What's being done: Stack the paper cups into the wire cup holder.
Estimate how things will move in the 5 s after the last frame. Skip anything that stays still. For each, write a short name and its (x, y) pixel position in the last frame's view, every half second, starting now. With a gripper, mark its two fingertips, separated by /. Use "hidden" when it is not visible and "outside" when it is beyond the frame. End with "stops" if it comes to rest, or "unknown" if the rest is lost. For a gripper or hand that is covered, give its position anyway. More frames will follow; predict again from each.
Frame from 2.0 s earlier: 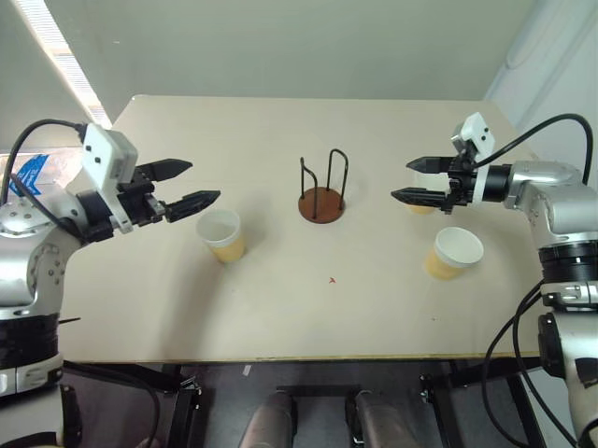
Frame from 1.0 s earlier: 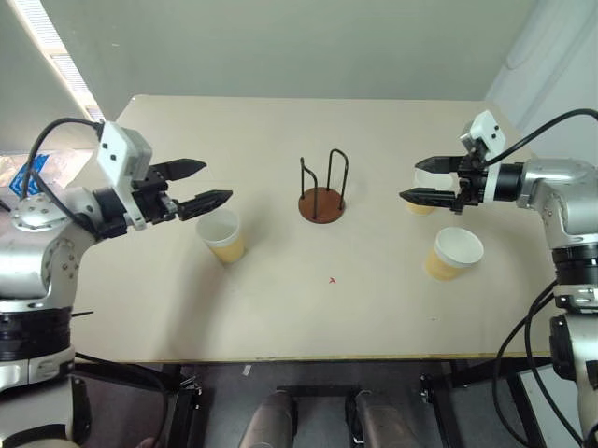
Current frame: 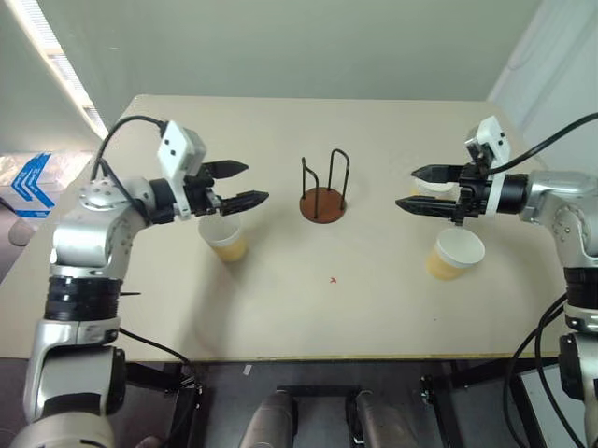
wire cup holder with wooden base: (322, 190) (327, 190) (327, 190) (330, 200) (333, 211) (339, 234) (345, 244) (351, 254) (352, 260) stops
yellow and white paper cup: (429, 189) (434, 190) (434, 190) (436, 191) (440, 193) (442, 193) (439, 191) (437, 190) stops
yellow and white paper cup: (222, 236) (227, 234) (227, 234) (230, 234) (233, 234) (235, 233) (235, 233) (234, 233) (230, 233) (228, 233) (225, 233)
yellow and white paper cup: (453, 253) (458, 254) (458, 254) (461, 255) (465, 257) (467, 257) (465, 256) (463, 254) stops
left gripper: (249, 167)/(269, 194) (276, 177)/(296, 201) (300, 175)/(316, 201) (317, 190)/(329, 208) (330, 205)/(336, 214) (342, 227)/(343, 234) (336, 227)/(336, 247) (331, 228)/(330, 261) (318, 214)/(320, 258) (291, 204)/(298, 245) (264, 193)/(276, 232)
right gripper: (410, 174)/(394, 202) (406, 173)/(392, 204) (413, 176)/(398, 207) (424, 180)/(409, 212) (437, 185)/(422, 217) (448, 195)/(434, 231) (443, 190)/(429, 226) (437, 184)/(424, 221) (432, 171)/(418, 207) (433, 179)/(423, 203) (434, 187)/(427, 200)

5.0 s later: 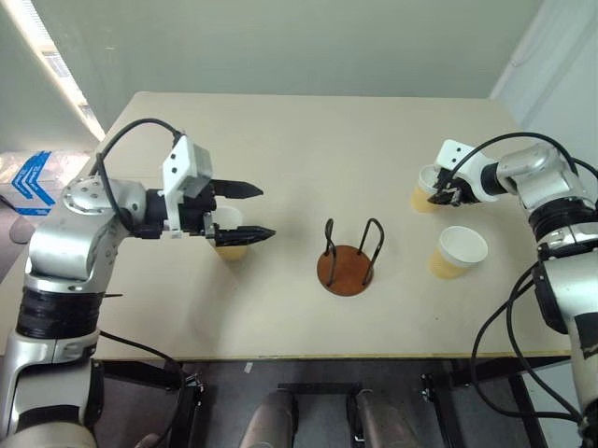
yellow and white paper cup: (433, 189) (431, 170) (377, 200) (364, 215) (353, 240) (350, 245) (350, 245) (350, 245) (354, 245) stops
yellow and white paper cup: (225, 233) (225, 233) (225, 233) (225, 233) (224, 233) (223, 233) (223, 233) (234, 227) (271, 200) (331, 161) (360, 195)
left gripper: (264, 193)/(276, 232) (272, 200)/(281, 239) (265, 194)/(271, 233) (262, 196)/(267, 237) (252, 195)/(258, 239) (228, 209)/(232, 255) (220, 215)/(223, 258) (241, 231)/(244, 244) (276, 211)/(279, 217) (333, 175)/(338, 182) (360, 206)/(363, 214)
right gripper: (434, 187)/(427, 200) (433, 169)/(426, 177) (386, 205)/(382, 217) (375, 206)/(372, 223) (372, 190)/(371, 223) (376, 180)/(375, 217) (375, 181)/(374, 219) (382, 179)/(381, 218) (410, 201)/(414, 238) (431, 203)/(432, 243) (439, 209)/(435, 248)

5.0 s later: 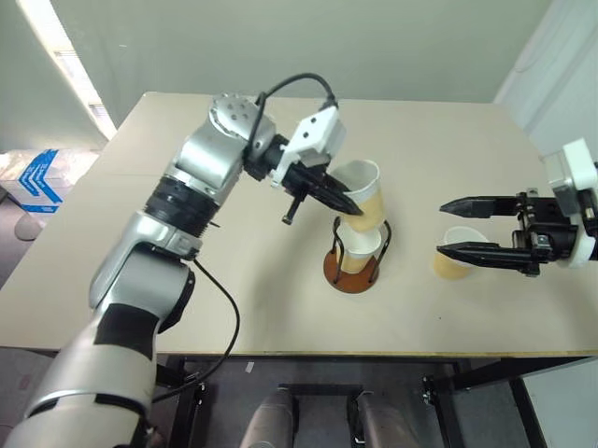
yellow and white paper cup: (360, 195) (366, 220) (366, 240) (366, 240) (366, 240) (363, 240) (357, 239) stops
yellow and white paper cup: (462, 253) (466, 254) (466, 254) (466, 254) (466, 254) (464, 253) (474, 195) (420, 181) (383, 206) (359, 233) (355, 233)
left gripper: (360, 206)/(363, 214) (367, 223)/(368, 236) (366, 223)/(355, 246) (324, 197)/(319, 231) (287, 177)/(289, 218) (280, 177)/(284, 218) (271, 193)/(274, 235) (277, 195)/(279, 238) (280, 194)/(282, 236) (281, 193)/(284, 235) (253, 172)/(271, 204)
right gripper: (439, 209)/(435, 248) (440, 210)/(435, 248) (447, 207)/(440, 245) (457, 221)/(448, 254) (469, 233)/(459, 264) (457, 248)/(453, 270) (469, 205)/(462, 213) (424, 194)/(417, 205) (389, 219)/(386, 229) (351, 189)/(363, 226) (437, 168)/(422, 184)

